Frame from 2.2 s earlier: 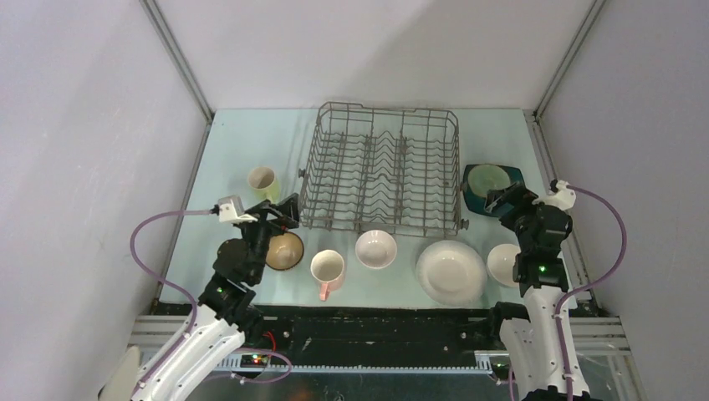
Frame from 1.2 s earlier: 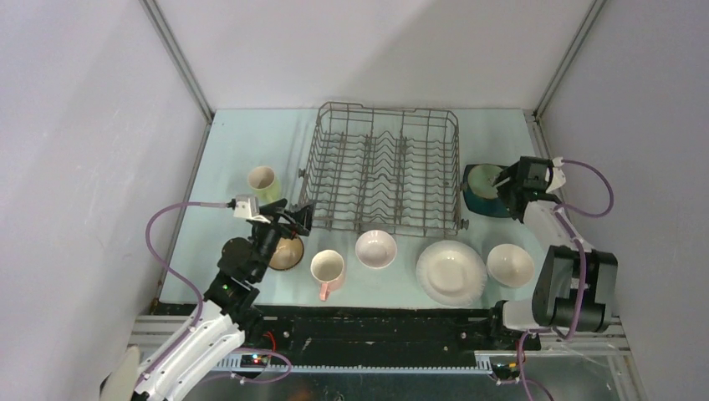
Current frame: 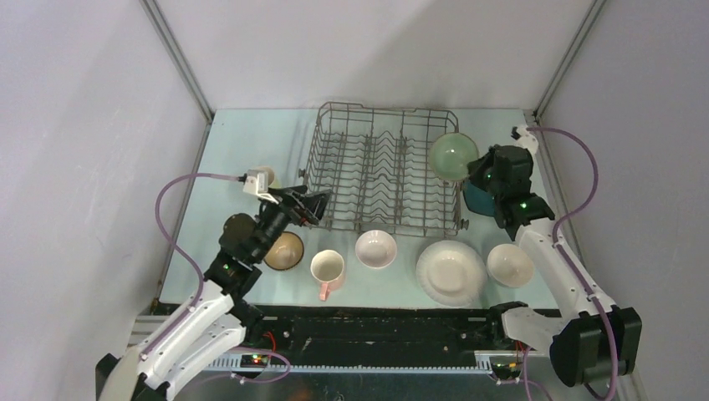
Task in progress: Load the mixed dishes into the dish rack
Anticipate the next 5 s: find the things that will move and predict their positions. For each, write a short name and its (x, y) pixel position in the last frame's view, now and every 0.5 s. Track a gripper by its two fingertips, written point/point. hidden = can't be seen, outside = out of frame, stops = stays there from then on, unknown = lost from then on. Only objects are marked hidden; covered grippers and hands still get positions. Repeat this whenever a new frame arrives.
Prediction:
pale green bowl: (454, 156) (390, 178) (368, 191) (367, 190) (367, 194) (360, 179) (351, 162) (343, 148) (338, 142) stops
robot's left gripper: (307, 186)/(330, 189) (328, 180)/(348, 184) (342, 181)/(359, 187) (350, 190)/(365, 192) (352, 187)/(362, 189) (345, 179)/(357, 179) (313, 123)/(336, 124) (341, 124)/(353, 141) (339, 116)/(346, 134) (340, 123)/(346, 141) (340, 131)/(345, 157)
robot's right gripper: (472, 165)/(472, 165) (392, 181)/(392, 181) (379, 188)/(379, 188) (380, 184)/(380, 184) (378, 179)/(380, 179) (387, 168)/(408, 167) (406, 170)/(430, 170) (416, 172)/(440, 173) stops

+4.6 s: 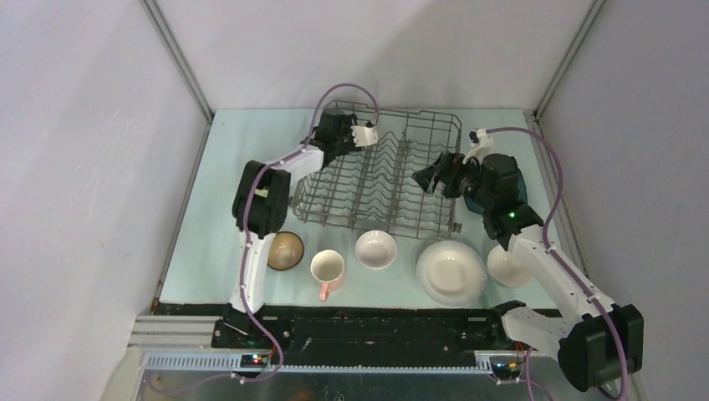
robot's left gripper: (341, 123)/(346, 141) (341, 136)/(346, 162) (338, 123)/(348, 150) (297, 97)/(330, 99) (303, 182)/(330, 178) (316, 209)/(338, 206) (322, 214)/(342, 211) stops
robot's right gripper: (414, 174)/(437, 175) (415, 173)/(438, 174) (418, 174)/(442, 175) (440, 179)/(466, 187) (494, 188)/(513, 207) (505, 202)/(513, 224) (514, 201)/(519, 225) (516, 194)/(523, 218) (497, 216)/(507, 242) (495, 220)/(504, 247) (519, 190)/(528, 217)

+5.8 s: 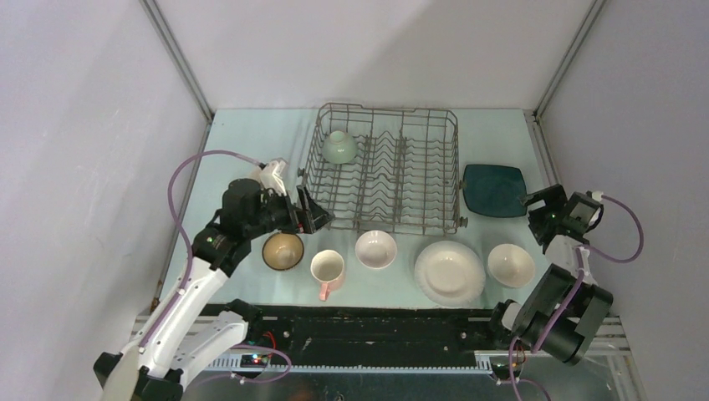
dark teal square plate: (494, 191) (494, 191) (488, 176) (490, 178) (495, 181) (507, 175) (487, 157) (435, 145) (399, 137) (394, 134) (392, 135)
robot's right gripper: (519, 197)/(530, 222) (504, 192)/(512, 215) (501, 197)/(501, 198) (507, 189)/(507, 189) (514, 191)/(514, 191) (535, 190)/(535, 190) (524, 148)/(524, 148) (460, 131)/(460, 131) (421, 118)/(421, 118) (417, 114)/(417, 114) (414, 116)/(414, 116)

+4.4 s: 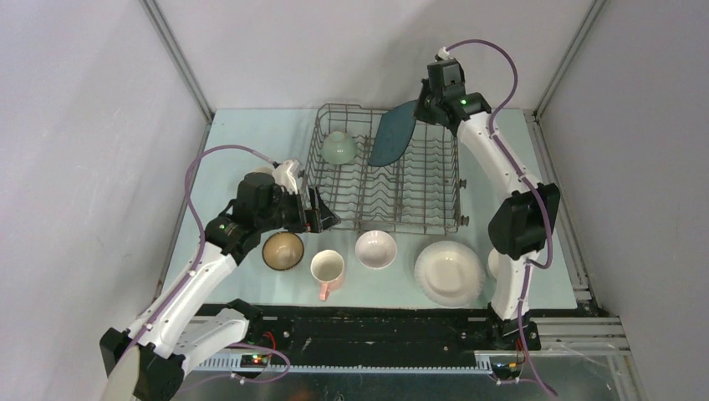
robot's left gripper: (315, 219)/(339, 219) (315, 218)/(339, 219) (312, 217)/(337, 217) (312, 217)/(337, 217) (309, 217)/(335, 218) (308, 219)/(334, 219) (324, 224)/(350, 226) (354, 235)/(378, 241) (401, 260)/(424, 261) (423, 271)/(441, 268) (436, 266)/(436, 266)
robot's right gripper: (416, 114)/(416, 114) (414, 115)/(414, 115) (402, 113)/(402, 113) (388, 94)/(406, 100) (398, 111)/(425, 118) (427, 160)/(455, 167) (420, 234)/(444, 237) (419, 262)/(447, 265) (478, 232)/(501, 248) (476, 228)/(499, 244) (477, 227)/(499, 242)

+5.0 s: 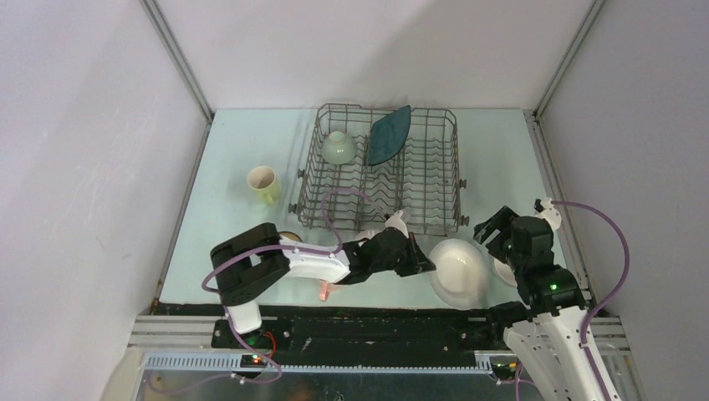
round white plate: (459, 274) (418, 269) (383, 225) (364, 182) (367, 172) (373, 174) (377, 181) (380, 183) stops
robot's left gripper: (434, 266)/(434, 266) (400, 259)/(400, 259) (363, 211)/(363, 211) (348, 167)/(348, 167) (359, 145)/(359, 145) (367, 156)/(367, 156) (376, 164)/(376, 164) (368, 165)/(386, 163) (306, 172)/(339, 168) (279, 210)/(312, 207) (278, 215)/(311, 218)
robot's right gripper: (477, 227)/(499, 242) (476, 224)/(497, 239) (477, 221)/(498, 236) (475, 219)/(496, 234) (475, 215)/(495, 230) (478, 213)/(498, 229) (479, 214)/(499, 229) (474, 213)/(499, 230) (462, 211)/(490, 224) (462, 210)/(490, 223) (498, 220)/(525, 243)

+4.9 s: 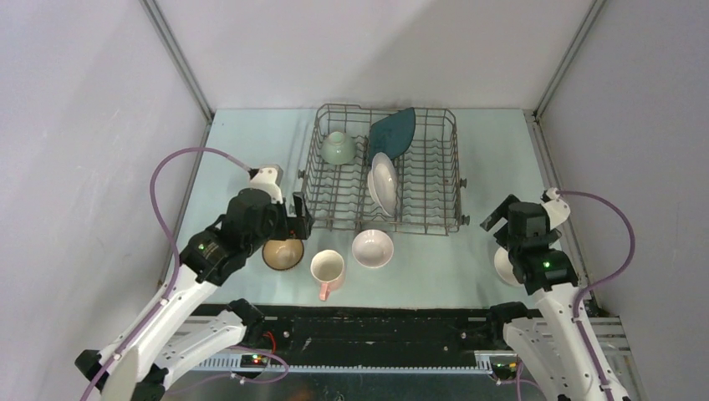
white bowl: (517, 265) (517, 265) (517, 265) (517, 265) (529, 253) (503, 198) (465, 181) (438, 171) (417, 158) (392, 140) (380, 112)
robot's left gripper: (279, 216)/(311, 218) (289, 215)/(319, 225) (294, 220)/(323, 231) (293, 219)/(322, 231) (291, 218)/(320, 229) (299, 221)/(326, 232) (314, 214)/(338, 224) (330, 203)/(356, 219) (327, 175)/(337, 172) (338, 151)/(326, 144) (346, 134)/(315, 122)
robot's right gripper: (492, 219)/(520, 241) (525, 234)/(540, 254) (517, 236)/(533, 257) (505, 238)/(520, 259) (515, 237)/(515, 237) (497, 177)/(497, 177) (451, 172)/(451, 172) (426, 169)/(426, 169) (421, 157)/(421, 157) (402, 140)/(402, 140) (398, 110)/(398, 110)

